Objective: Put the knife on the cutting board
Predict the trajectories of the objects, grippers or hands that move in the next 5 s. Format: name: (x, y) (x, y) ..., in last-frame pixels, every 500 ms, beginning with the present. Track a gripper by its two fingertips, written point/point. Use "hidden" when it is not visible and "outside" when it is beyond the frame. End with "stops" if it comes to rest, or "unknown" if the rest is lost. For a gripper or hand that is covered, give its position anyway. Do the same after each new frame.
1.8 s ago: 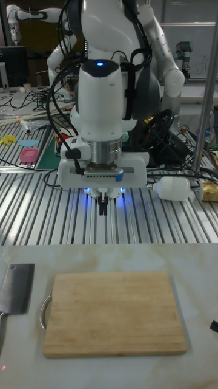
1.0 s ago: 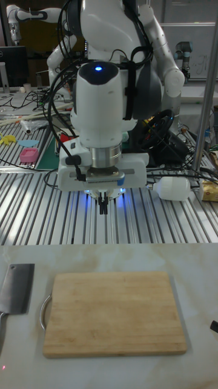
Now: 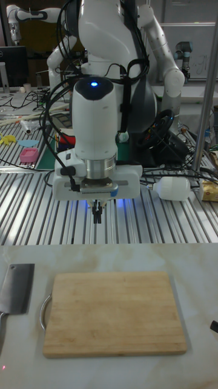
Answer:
robot gripper with black fingers: (95, 223)/(99, 223) (92, 225)/(96, 225) (91, 226)/(95, 226) (89, 228)/(94, 228) (83, 232)/(88, 232) (74, 238)/(79, 238) (67, 241)/(71, 241) (63, 242)/(67, 242) (59, 243)/(64, 243) (60, 244)/(65, 244) (61, 244)/(65, 244)

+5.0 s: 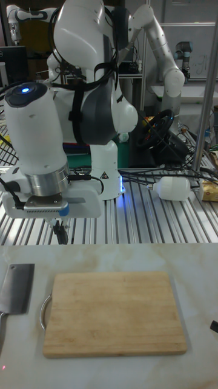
robot gripper with black fingers: (61, 244)/(65, 244) (60, 244)/(65, 244) (52, 259)/(56, 259) (42, 277)/(47, 278) (36, 286)/(40, 287) (28, 295)/(32, 296) (20, 304)/(24, 304) (9, 306)/(14, 306) (3, 306)/(7, 306) (5, 307)/(9, 308) (10, 309)/(15, 310)

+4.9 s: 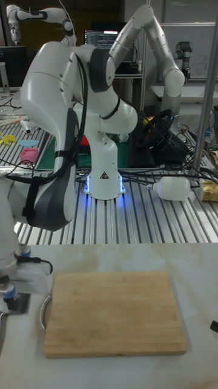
robot gripper with black fingers: (10, 309)/(15, 310) outside outside outside outside outside outside (0, 314)/(2, 315) (0, 314)/(6, 316) (0, 315)/(10, 317) (0, 315)/(12, 318)

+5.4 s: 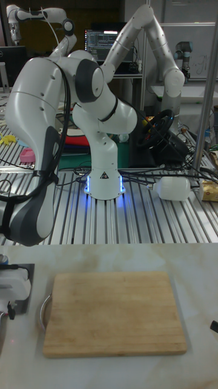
robot gripper with black fingers: (0, 316)/(12, 319) (0, 315)/(12, 319) (0, 318)/(11, 322) (0, 322)/(11, 326) (0, 324)/(10, 328) (0, 324)/(8, 328) (0, 324)/(7, 327) (0, 324)/(6, 327) (0, 324)/(4, 326) (0, 324)/(3, 326) (0, 323)/(2, 325)

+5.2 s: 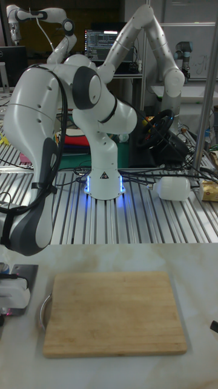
steel cleaver knife: (13, 300) (20, 297) (26, 294) (29, 293) (33, 291) (38, 290) (45, 291) (53, 296) (62, 300) (67, 304) (70, 310)
robot gripper with black fingers: (0, 323)/(1, 325) (1, 318)/(6, 320) (2, 313)/(11, 315) (4, 310)/(13, 312) (7, 306)/(17, 309) (13, 302)/(23, 305) (20, 302)/(31, 305) (28, 308)/(39, 310) (37, 313)/(47, 316) (42, 318)/(52, 321) (43, 325)/(53, 329)

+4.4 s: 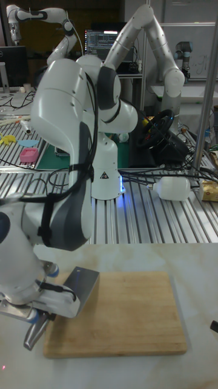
steel cleaver knife: (67, 303) (69, 308) (71, 311) (72, 309) (74, 307) (80, 306) (87, 305) (94, 304) (101, 306) (105, 307) (106, 307)
robot gripper with black fingers: (42, 316)/(52, 320) (43, 324)/(53, 328) (44, 327)/(54, 331) (43, 323)/(53, 328) (43, 320)/(52, 325) (51, 319)/(60, 324) (59, 318)/(69, 323) (66, 317)/(77, 323) (74, 319)/(84, 324) (78, 319)/(87, 325) (78, 318)/(87, 325)

